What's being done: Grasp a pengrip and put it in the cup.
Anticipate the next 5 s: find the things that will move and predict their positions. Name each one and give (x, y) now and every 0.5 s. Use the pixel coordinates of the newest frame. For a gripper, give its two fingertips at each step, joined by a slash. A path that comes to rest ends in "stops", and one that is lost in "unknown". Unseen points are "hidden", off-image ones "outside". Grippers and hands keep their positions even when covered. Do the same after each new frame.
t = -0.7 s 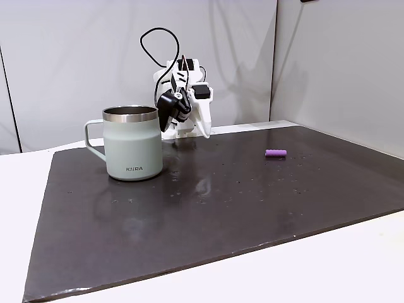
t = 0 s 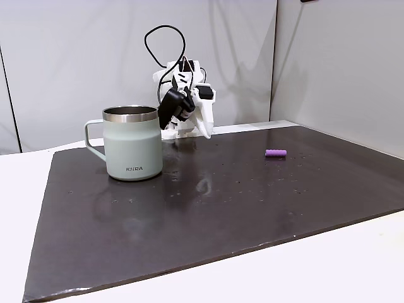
purple pen grip: (276, 153) (276, 153) (276, 153) (276, 153) (276, 153) (276, 153) (276, 153) (276, 153) (268, 143) (250, 119) (165, 82)
white robot gripper: (209, 138)/(210, 136) (222, 136)/(224, 133) (235, 133)/(237, 131) (260, 145)/(264, 142) (275, 152)/(280, 149) (277, 144)/(286, 140) (275, 139)/(283, 134) (272, 151)/(277, 145) (268, 149)/(271, 143) (250, 124)/(255, 119) (163, 88)/(172, 86)

